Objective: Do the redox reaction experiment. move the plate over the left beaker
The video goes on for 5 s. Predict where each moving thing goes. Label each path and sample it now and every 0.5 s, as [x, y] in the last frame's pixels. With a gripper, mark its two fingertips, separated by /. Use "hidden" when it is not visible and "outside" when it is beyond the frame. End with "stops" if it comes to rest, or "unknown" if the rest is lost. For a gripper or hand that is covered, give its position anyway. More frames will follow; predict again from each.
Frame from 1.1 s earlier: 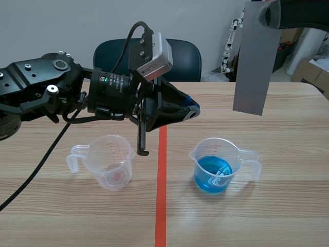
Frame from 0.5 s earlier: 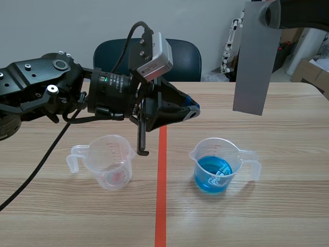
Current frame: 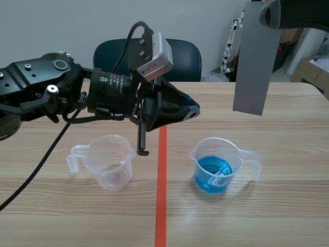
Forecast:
gray metal plate: [256, 58] [243, 63] [230, 68] [210, 71] [173, 71] [131, 81] [99, 103] [85, 106] [69, 88] [63, 76] [66, 72]
robot's left gripper: [193, 104]/[193, 104] [172, 102]/[172, 102] [100, 101]/[100, 101] [36, 134]/[36, 134] outside outside outside [4, 226]/[45, 246] outside/[36, 241] stops
robot's right gripper: [267, 14]/[267, 14] [267, 15]/[267, 15] [252, 23]/[252, 23] [214, 39]/[214, 39] [175, 31]/[175, 31] [120, 46]/[120, 45] [91, 71]/[92, 71] [79, 84]/[79, 83] [48, 43]/[49, 42] [45, 29]/[46, 29] [51, 32]/[51, 32]

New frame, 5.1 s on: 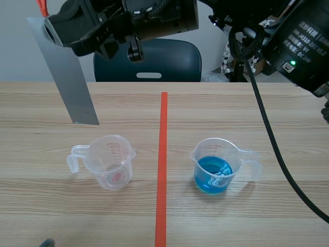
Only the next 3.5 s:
gray metal plate: [66, 72] [69, 66] stops
robot's right gripper: [53, 28]/[53, 27] [57, 19]/[57, 19] stops

